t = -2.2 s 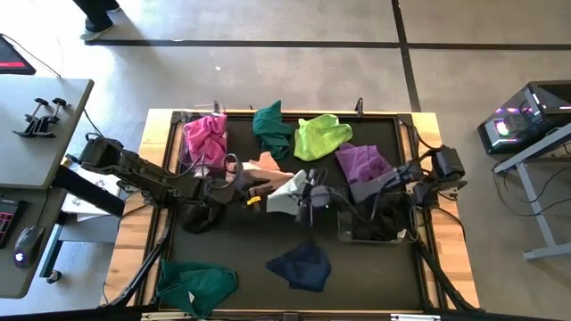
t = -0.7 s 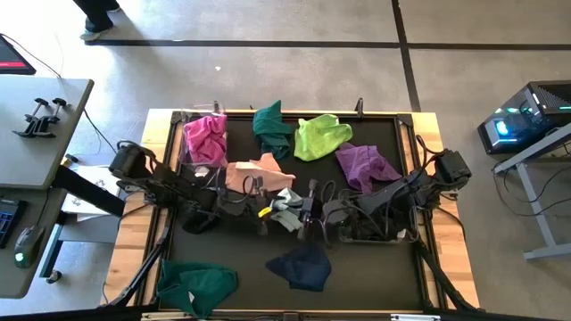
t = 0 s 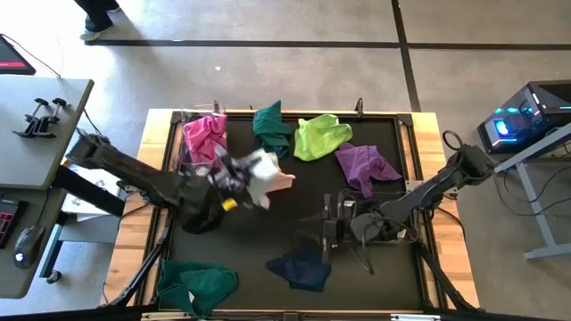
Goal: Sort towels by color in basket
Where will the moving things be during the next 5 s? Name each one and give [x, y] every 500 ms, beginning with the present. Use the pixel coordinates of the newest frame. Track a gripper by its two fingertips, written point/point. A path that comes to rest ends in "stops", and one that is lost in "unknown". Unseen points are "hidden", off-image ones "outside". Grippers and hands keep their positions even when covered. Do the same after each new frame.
pale mint towel: [258, 177] [215, 124] [211, 129] [208, 134] stops
black towel: [202, 206] [202, 206] [202, 206] [202, 206] [202, 206] [202, 206] [202, 206] [202, 206] [209, 204] [268, 215] [268, 223]
left gripper: [257, 160]/[260, 163] [212, 119]/[215, 122] [211, 124]/[218, 127] [210, 128]/[221, 132] [214, 149]/[224, 161] [222, 179]/[226, 206] [210, 193]/[210, 221] [204, 202]/[202, 220] [211, 209]/[210, 213] [269, 212]/[269, 217] [269, 217]/[270, 222]
right gripper: [297, 219]/[297, 233] [295, 224]/[295, 235] [295, 224]/[295, 235] [295, 224]/[295, 235] [295, 222]/[295, 233] [295, 219]/[295, 230] [294, 219]/[294, 230] [294, 219]/[294, 230] [294, 219]/[294, 230] [280, 213]/[280, 230] [263, 219]/[264, 232]

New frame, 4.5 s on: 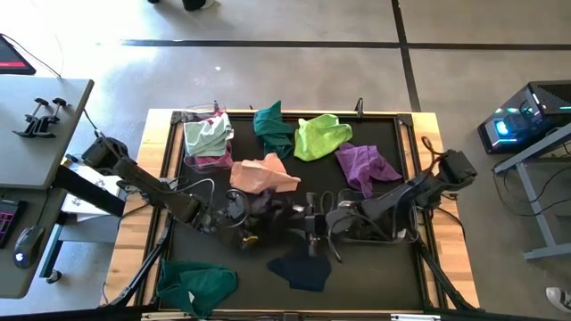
black towel: [268, 215] [268, 223] [267, 228] [310, 224] [365, 218] [367, 217] [368, 217] [367, 215] [365, 214] stops
left gripper: [269, 212]/[269, 217] [269, 217]/[270, 222] [263, 215]/[266, 236] [249, 212]/[247, 237] [233, 210]/[225, 235] stops
right gripper: [280, 213]/[280, 230] [263, 219]/[264, 232] [260, 225]/[260, 230] [304, 222]/[304, 225] [360, 217]/[359, 220] [361, 215]/[360, 218] stops

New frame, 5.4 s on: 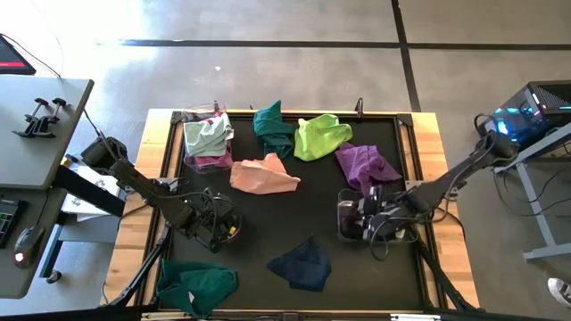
navy blue towel: [302, 266] [302, 266] [302, 266] [303, 266] [305, 264] [304, 259] [301, 252] [339, 224] [364, 213] [370, 213] [372, 213]
right gripper: [352, 207]/[351, 223] [355, 211]/[354, 223] [328, 228]/[331, 242] [308, 243]/[316, 260] [303, 253]/[311, 265] [304, 253]/[307, 257] [300, 243]/[302, 247] [340, 216]/[341, 220] [366, 213]/[365, 218] [372, 211]/[370, 220] [375, 206]/[371, 224]

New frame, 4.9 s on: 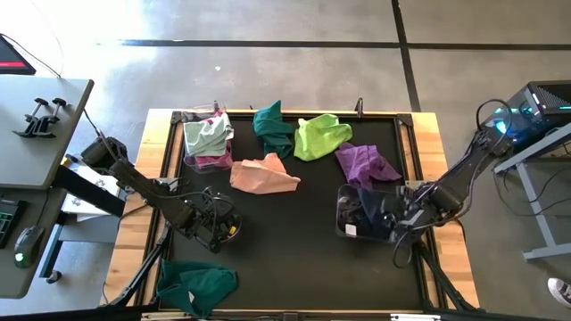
navy blue towel: [372, 213] [373, 214] [374, 219] [372, 223] [373, 225] [376, 226] stops
dark teal towel: [194, 286] [194, 286] [194, 286] [194, 286] [194, 286] [194, 286] [196, 288] [219, 273] [255, 241] [269, 229] [265, 230]
left gripper: [234, 210]/[226, 235] [234, 210]/[226, 235] [234, 210]/[226, 235] [234, 210]/[226, 235] [239, 220]/[232, 245] [249, 243]/[238, 268] [211, 276]/[194, 292] [225, 272]/[222, 276] [255, 238]/[255, 242] [268, 224]/[269, 228] [263, 218]/[266, 234]
right gripper: [375, 209]/[372, 221] [361, 210]/[359, 223] [353, 215]/[352, 224] [350, 212]/[350, 227] [335, 218]/[337, 237] [310, 231]/[315, 247] [289, 234]/[294, 249] [288, 234]/[292, 249] [291, 218]/[293, 239] [277, 217]/[280, 239] [264, 223]/[265, 234]

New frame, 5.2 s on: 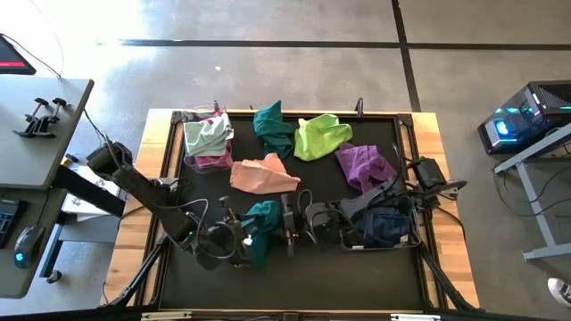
dark teal towel: [262, 230] [307, 217] [359, 215] [378, 219] stops
left gripper: [260, 215]/[263, 239] [245, 209]/[238, 236] stops
right gripper: [261, 225]/[261, 229] [306, 225]/[306, 229] [358, 215]/[357, 219] [374, 215]/[373, 220] [364, 220]/[366, 225] [367, 215]/[368, 223] [365, 210]/[366, 221] [362, 212]/[364, 222] [360, 214]/[362, 223] [364, 215]/[366, 224] [367, 217]/[369, 225]

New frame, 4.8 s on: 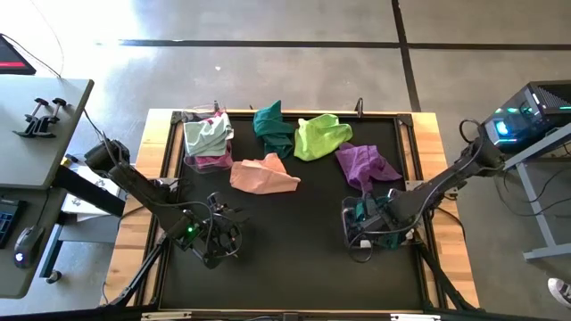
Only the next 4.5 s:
right gripper: [368, 218]/[369, 226] [367, 214]/[369, 224] [366, 210]/[368, 221] [366, 214]/[368, 223] [365, 217]/[367, 226] [364, 212]/[363, 226] [362, 208]/[359, 226] [357, 176]/[356, 198] [357, 159]/[359, 182] [363, 163]/[364, 175]

